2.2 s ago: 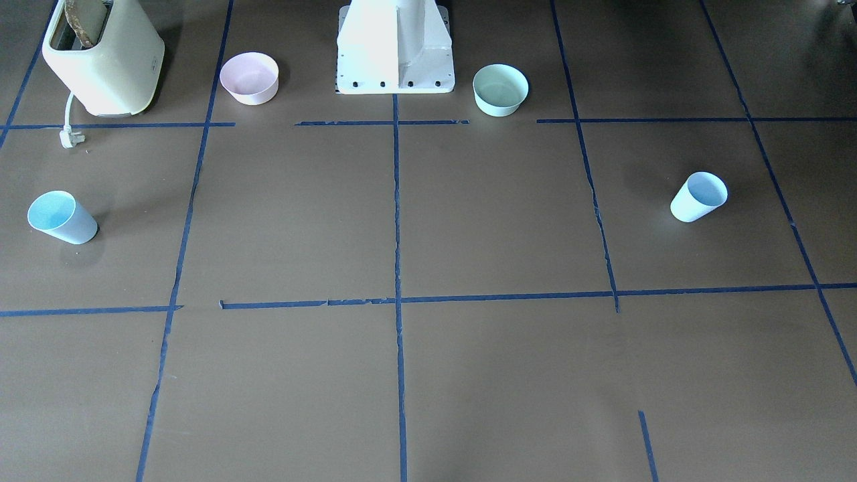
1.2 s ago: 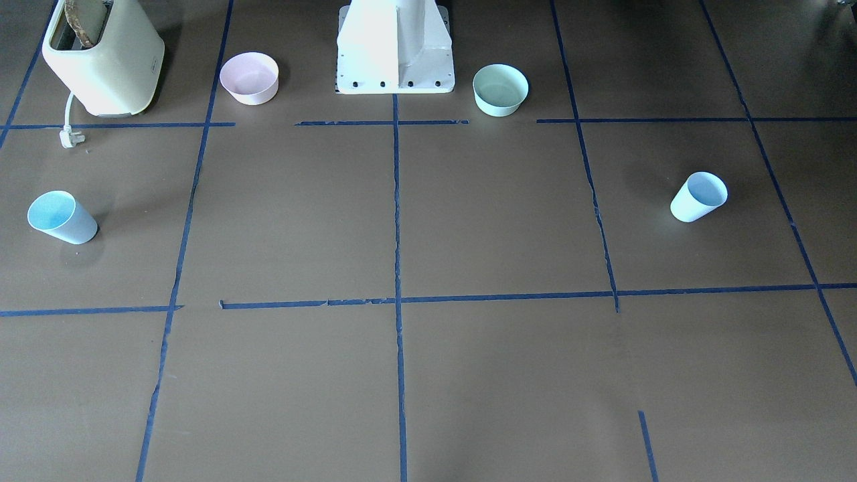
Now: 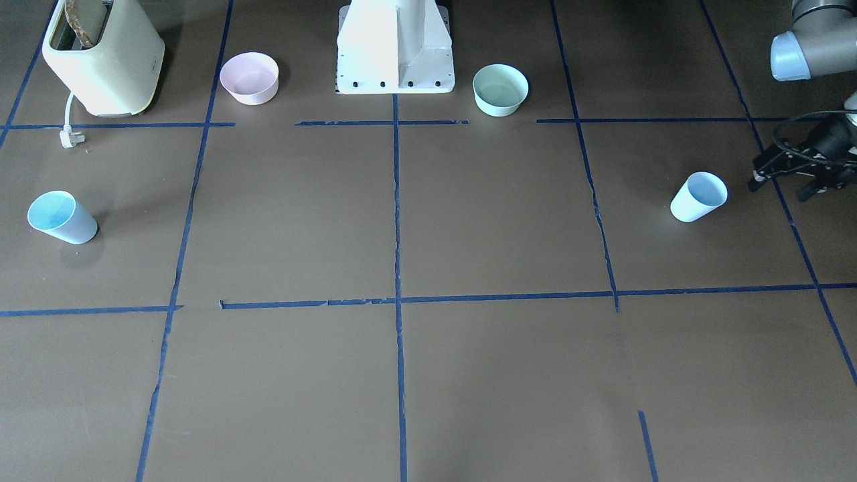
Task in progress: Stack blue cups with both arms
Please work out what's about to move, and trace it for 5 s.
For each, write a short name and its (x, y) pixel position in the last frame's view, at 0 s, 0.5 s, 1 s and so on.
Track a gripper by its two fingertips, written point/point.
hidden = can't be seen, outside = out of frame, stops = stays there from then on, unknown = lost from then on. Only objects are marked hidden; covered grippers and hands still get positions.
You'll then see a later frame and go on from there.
light blue cup: (699, 197) (699, 197) (699, 197) (689, 197) (647, 197) (605, 198) (486, 192) (409, 191) (402, 194) stops
robot's left gripper: (795, 200)/(750, 190) (744, 184)/(702, 181) (740, 187)/(698, 185) (733, 194)/(693, 193) (706, 203)/(702, 203) (653, 204)/(651, 204) (491, 193)/(489, 193) (420, 193)/(419, 194) (425, 195)/(410, 195) (448, 187)/(404, 187) (539, 170)/(489, 164)

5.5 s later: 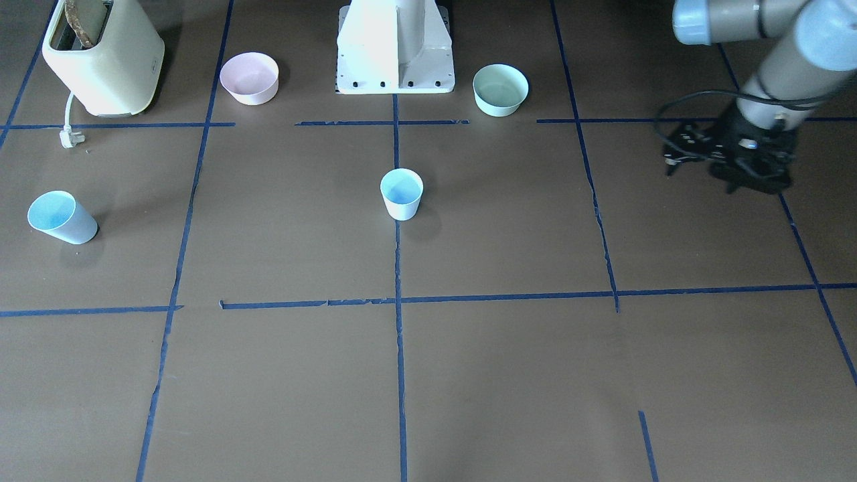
light blue cup: (62, 217) (62, 217) (62, 217) (62, 217) (62, 217) (62, 217) (98, 217) (175, 217) (282, 201) (365, 184) (383, 187)
robot's left gripper: (750, 192)/(695, 174) outside outside stops
robot's right gripper: outside outside outside (31, 220)/outside (53, 216)/(2, 227) (66, 217)/(20, 226) (59, 223)/(56, 224) (115, 226)/(113, 226) (275, 207)/(273, 207) (375, 175)/(373, 174) (385, 173)/(383, 172)

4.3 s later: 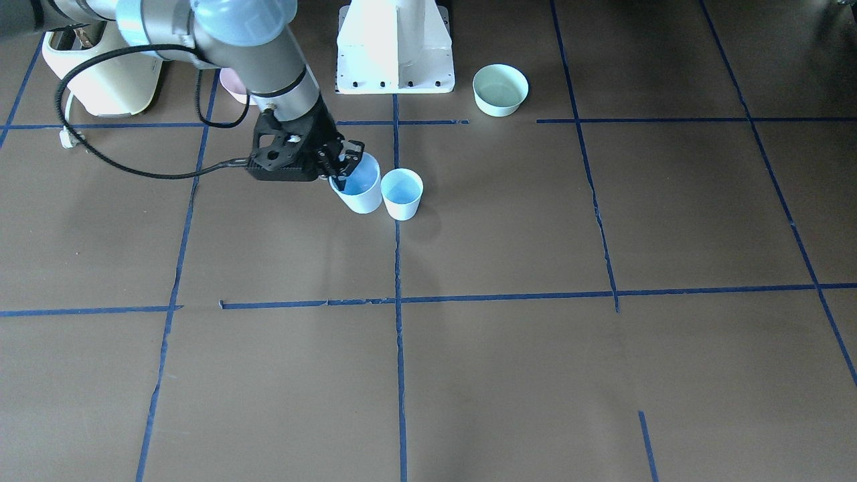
light blue cup: (358, 183) (375, 186) (393, 188) (402, 189) stops
robot's right gripper: (342, 185)/(340, 185) (389, 172)/(387, 172) (382, 172)/(380, 171) (397, 170)/(370, 167) (374, 175)/(324, 174) (175, 222)/(115, 234) outside outside stops

